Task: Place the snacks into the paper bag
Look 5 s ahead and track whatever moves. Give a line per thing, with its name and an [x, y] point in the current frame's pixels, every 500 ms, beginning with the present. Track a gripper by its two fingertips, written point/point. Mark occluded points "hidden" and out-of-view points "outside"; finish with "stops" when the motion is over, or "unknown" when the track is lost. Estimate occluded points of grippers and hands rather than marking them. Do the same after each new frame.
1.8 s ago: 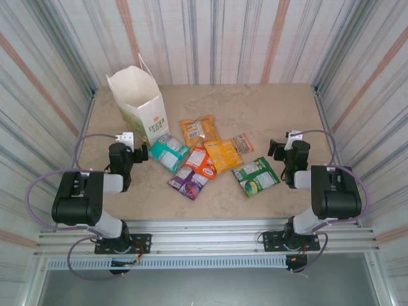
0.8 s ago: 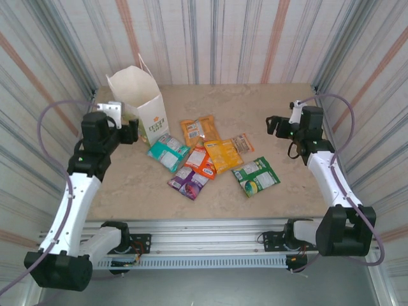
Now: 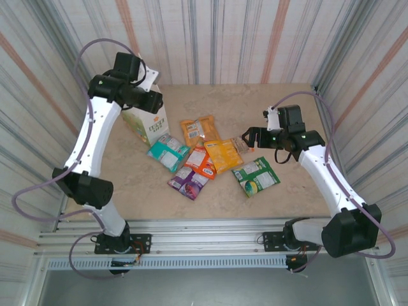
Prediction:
white paper bag: [140, 105] [134, 112] [128, 118] [122, 124] [110, 136] [106, 144] [104, 148] [103, 148] [102, 149] [108, 145] [115, 140]
robot's left gripper: [145, 100]/[161, 105] [146, 98]/[159, 104] [148, 105]/[148, 105] [127, 108]/[127, 108] [114, 119]/[114, 119] [119, 133]/[120, 133] [115, 129]/[131, 128] [114, 131]/[130, 128] [114, 127]/[125, 124] [122, 126]/[122, 126] [126, 133]/[126, 133]
robot's right gripper: [243, 138]/[263, 139] [243, 138]/[263, 139] [242, 139]/[261, 140] [238, 139]/[257, 141] [232, 138]/[250, 140] [214, 142]/[232, 142] [212, 139]/[229, 139] [212, 139]/[229, 139] [211, 139]/[229, 139] [212, 139]/[230, 138] [206, 141]/[223, 140]

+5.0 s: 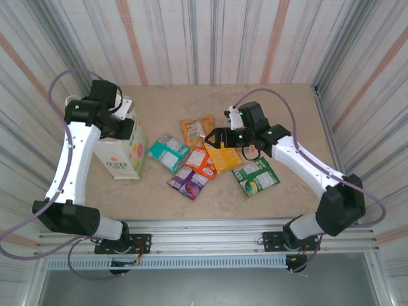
white paper bag: [115, 140] [114, 142] [114, 144] [115, 145] [122, 142] [135, 137] [148, 132] [153, 130] stops
teal snack pouch: [169, 152] [169, 152] [169, 152] [169, 152] [175, 145] [199, 129] [221, 119] [223, 124] [220, 133] [216, 142] [212, 148]
robot's left gripper: [126, 133]/[126, 133] [126, 137]/[127, 137] [128, 138]/[128, 138] [130, 137]/[130, 137] [132, 138]/[132, 138] [144, 130]/[145, 130] [164, 124]/[170, 126] [161, 116]/[176, 122] [160, 111]/[174, 120] [177, 128]/[184, 148] [195, 135]/[199, 154]
robot's right gripper: [206, 141]/[223, 140] [187, 144]/[199, 145] [179, 155]/[190, 161] [175, 154]/[183, 160] [180, 152]/[180, 152] [205, 122]/[205, 122] [229, 121]/[229, 121] [227, 118]/[227, 118] [231, 119]/[231, 119] [233, 141]/[233, 141] [226, 156]/[226, 156]

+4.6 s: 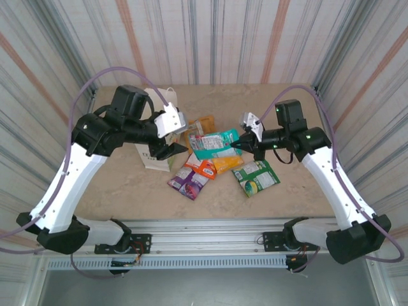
teal snack pouch: [215, 144] [211, 149] [207, 154] [205, 148] [201, 110] [154, 60] [138, 91] [148, 106] [154, 120] [150, 133] [153, 133]
robot's left gripper: [180, 129]/[186, 149] [197, 137]/[200, 156] [203, 150]/[204, 158] [202, 152]/[202, 154] [192, 109]/[193, 111] [146, 63]/[149, 64] [132, 90]/[134, 90] [148, 108]/[150, 108] [148, 110]/[157, 112] [144, 99]/[156, 102] [159, 123]/[168, 127]
robot's right gripper: [231, 146]/[231, 146] [225, 156]/[225, 156] [222, 153]/[222, 153] [222, 152]/[224, 144] [233, 138]/[240, 130] [230, 137]/[239, 131] [229, 137]/[237, 133] [229, 138]/[238, 135] [229, 140]/[239, 137] [241, 137]/[251, 138] [259, 167]/[267, 175]

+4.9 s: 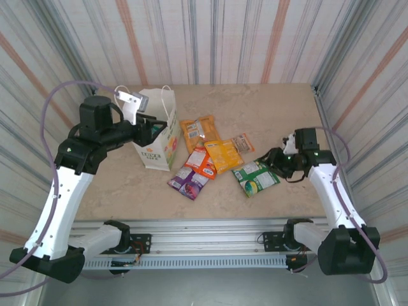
green snack pouch: [256, 177] [256, 177] [256, 177] [255, 176] [256, 173] [262, 164] [261, 151] [247, 141] [233, 131] [220, 120] [207, 107]
robot's left gripper: [156, 120]/[165, 124] [173, 131]/[181, 134] [173, 130]/[181, 133] [173, 130]/[182, 133] [174, 129]/[182, 131] [175, 128]/[184, 131] [177, 128]/[185, 131] [184, 126]/[191, 130] [194, 124]/[201, 128] [208, 122]/[212, 126] [212, 121]/[213, 124]
robot's right gripper: [259, 161]/[267, 168] [250, 174]/[260, 182] [259, 184]/[263, 196] [259, 181]/[261, 188] [263, 181]/[263, 181] [267, 166]/[267, 166] [263, 155]/[263, 155] [253, 138]/[253, 138] [238, 131]/[238, 131] [232, 132]/[232, 132] [234, 128]/[234, 128]

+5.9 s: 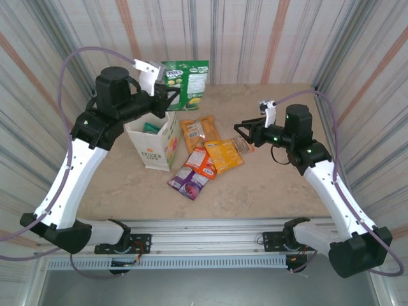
green snack pouch: [185, 84] [151, 79] [130, 79] [135, 95] [149, 116] [152, 125] [154, 134] stops
robot's left gripper: [176, 90]/[178, 91] [140, 77]/[142, 78] [121, 82]/[123, 82] [131, 101]/[133, 101] [145, 110]/[147, 110] [143, 106]/[154, 106] [146, 107]/[157, 107] [148, 121]/[159, 121] stops
robot's right gripper: [235, 127]/[242, 124] [228, 134]/[236, 131] [227, 135]/[235, 133] [227, 137]/[234, 135] [227, 138]/[235, 137] [226, 139]/[235, 138] [227, 143]/[236, 145] [226, 172]/[234, 179] [224, 160]/[229, 171] [225, 159]/[228, 169] [229, 164]/[229, 164]

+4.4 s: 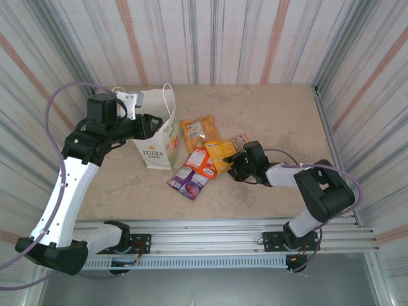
yellow snack pouch: [224, 156] [224, 156] [227, 153] [227, 149] [223, 148] [214, 155] [207, 156] [205, 153] [195, 123] [164, 91] [140, 91]
robot's left gripper: [151, 121]/[161, 121] [151, 121]/[161, 121] [150, 121]/[161, 122] [156, 120]/[166, 123] [169, 123]/[177, 131] [194, 141]/[199, 153] [202, 149]/[204, 156] [202, 150]/[202, 151] [192, 121]/[192, 121] [156, 83]/[157, 83] [128, 94]/[129, 94]
robot's right gripper: [224, 160]/[228, 170] [228, 163]/[228, 165] [234, 160]/[235, 160] [240, 153]/[240, 153] [234, 150]/[234, 150] [226, 155]/[226, 155] [220, 154]/[220, 153] [219, 151]/[219, 150] [226, 144]/[232, 135] [223, 145]/[230, 136] [222, 146]/[228, 138]

